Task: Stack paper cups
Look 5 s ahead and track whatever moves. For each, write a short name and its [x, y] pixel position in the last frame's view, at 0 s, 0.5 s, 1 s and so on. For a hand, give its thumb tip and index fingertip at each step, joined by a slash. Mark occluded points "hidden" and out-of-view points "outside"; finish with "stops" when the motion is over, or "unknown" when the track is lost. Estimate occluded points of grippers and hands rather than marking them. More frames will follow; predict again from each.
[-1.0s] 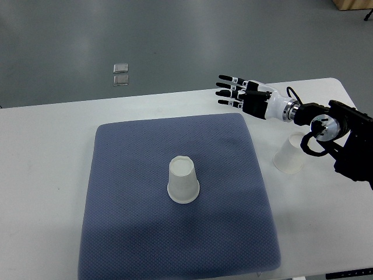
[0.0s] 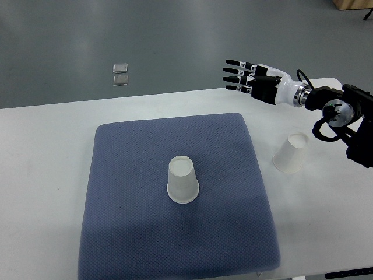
white paper cup: [291, 153] [291, 153] [291, 153] [291, 153] [291, 153] [289, 152] [271, 141] [229, 128] [188, 134] [181, 147] [185, 155]
five-fingered robot hand: [247, 82]/[226, 61] [266, 99]/[247, 75] [287, 135]/[266, 100] [300, 157]/[276, 123] [301, 162]/[280, 133] [299, 158]/[281, 138] [282, 145]/[262, 128] [243, 132]/[219, 115] [203, 137]/[175, 122] [197, 150]/[167, 135] [200, 159]/[169, 144]

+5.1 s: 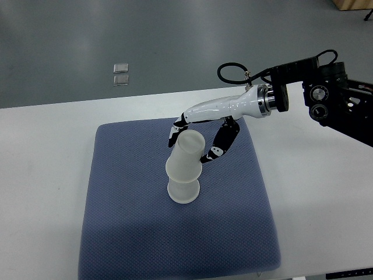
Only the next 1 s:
white paper cup: [185, 157] [183, 177] [183, 177]
five-fingered robot hand: [201, 160]/[170, 146] [206, 164]/[160, 130] [206, 135]/[189, 100]

